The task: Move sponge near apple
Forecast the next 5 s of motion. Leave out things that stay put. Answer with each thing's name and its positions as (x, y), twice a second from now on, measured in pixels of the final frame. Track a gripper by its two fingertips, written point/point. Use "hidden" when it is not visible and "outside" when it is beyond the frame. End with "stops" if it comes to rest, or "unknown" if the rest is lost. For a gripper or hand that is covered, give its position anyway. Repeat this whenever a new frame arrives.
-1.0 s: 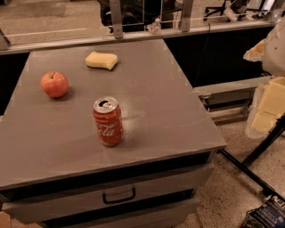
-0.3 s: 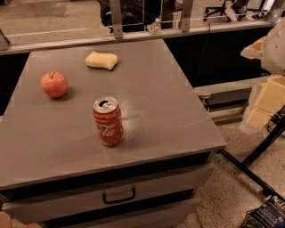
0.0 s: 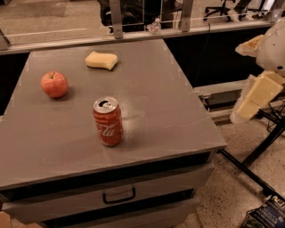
robot gripper: (234, 120)/(236, 50) (211, 106)/(219, 49) (189, 93)/(201, 41) (174, 89)/(188, 42) (159, 84)/(174, 43) (144, 80)/(159, 43) (130, 77)/(146, 43) (118, 74)/(134, 42) (106, 72)/(121, 41) (102, 69)/(112, 50) (100, 67)/(105, 53)

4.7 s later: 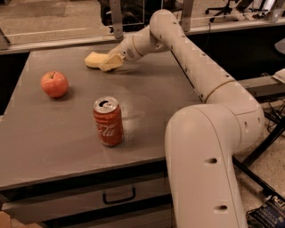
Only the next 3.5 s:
yellow sponge: (101, 61) (97, 60) (97, 65) (97, 74) (91, 82) (86, 86) (85, 90) (87, 90)
robot gripper: (101, 69)/(107, 54) (100, 66)/(104, 53) (102, 70)/(104, 57) (103, 78)/(102, 64) (98, 86)/(96, 72) (94, 90)/(91, 75) (93, 95)/(90, 77) (103, 95)/(105, 63)

